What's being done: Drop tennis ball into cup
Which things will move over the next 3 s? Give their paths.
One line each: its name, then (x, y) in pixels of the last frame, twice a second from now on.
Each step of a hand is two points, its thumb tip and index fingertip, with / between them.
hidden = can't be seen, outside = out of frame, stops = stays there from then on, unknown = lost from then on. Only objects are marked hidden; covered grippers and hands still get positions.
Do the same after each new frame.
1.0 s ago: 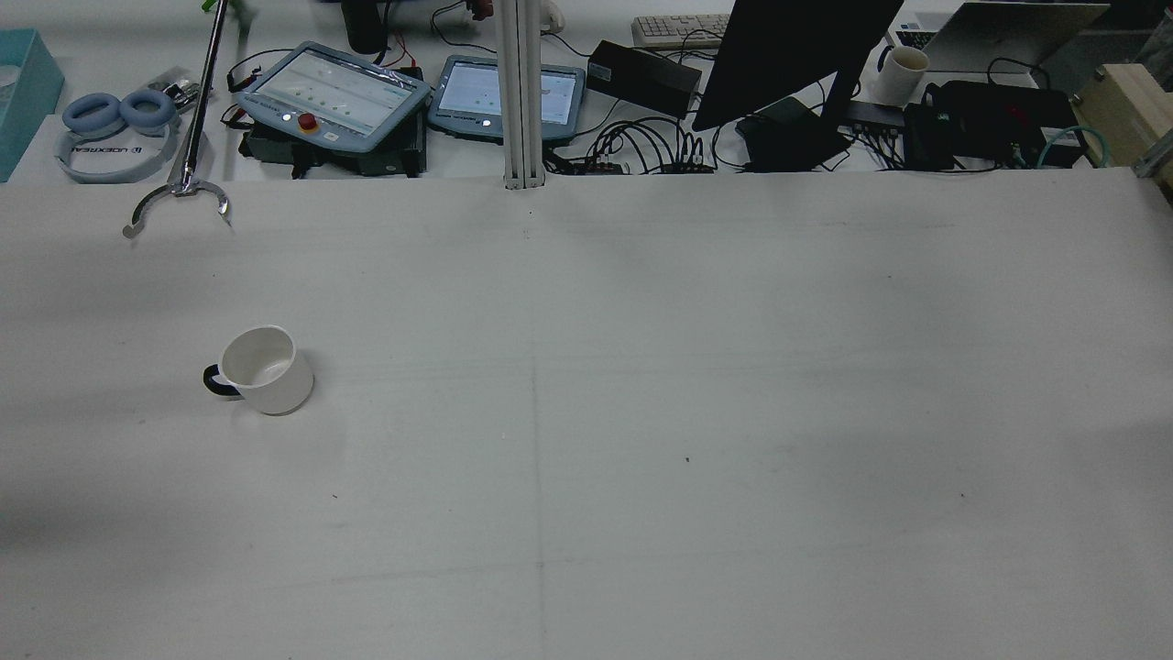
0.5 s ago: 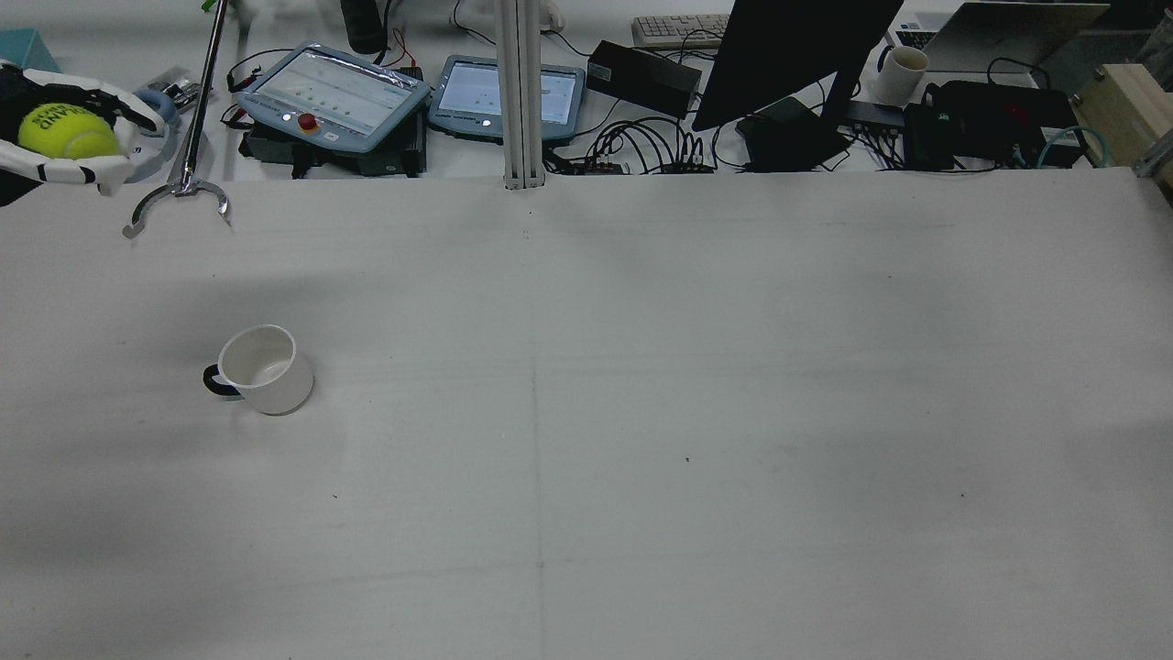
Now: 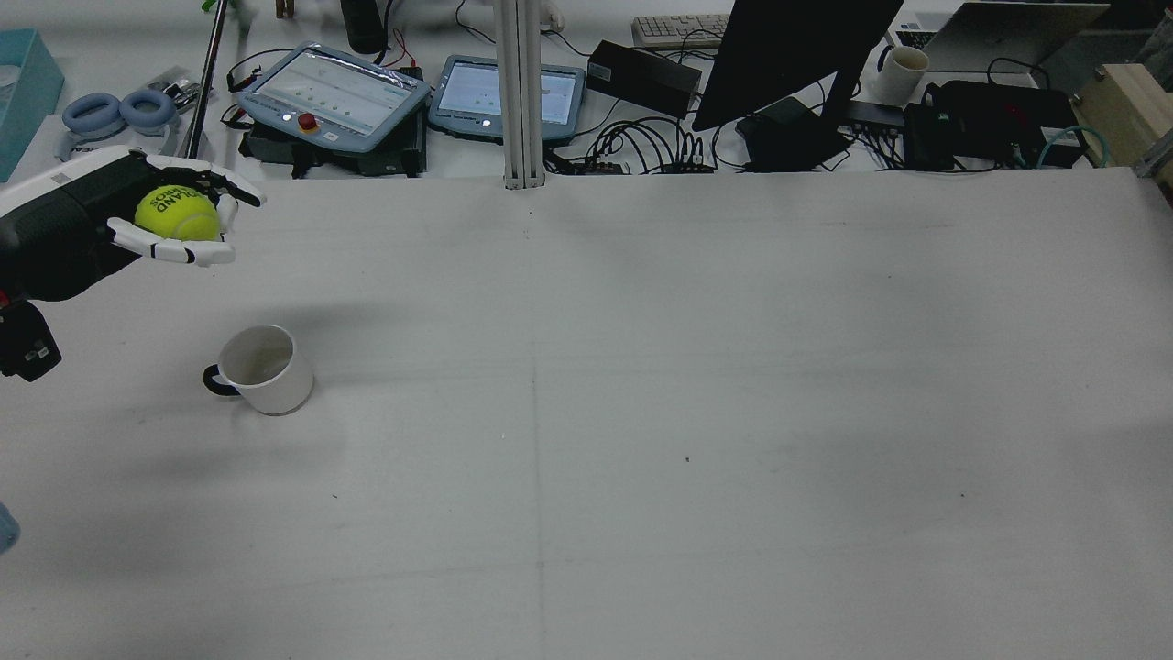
yellow tennis ball: (178, 222) (195, 242) (221, 287) (247, 332) (263, 364) stops
five-fingered robot hand: (233, 253)/(262, 202) (244, 266)/(275, 215) (242, 277)/(272, 194) (239, 288)/(269, 172) (230, 277)/(253, 138) (178, 194)/(180, 42) outside

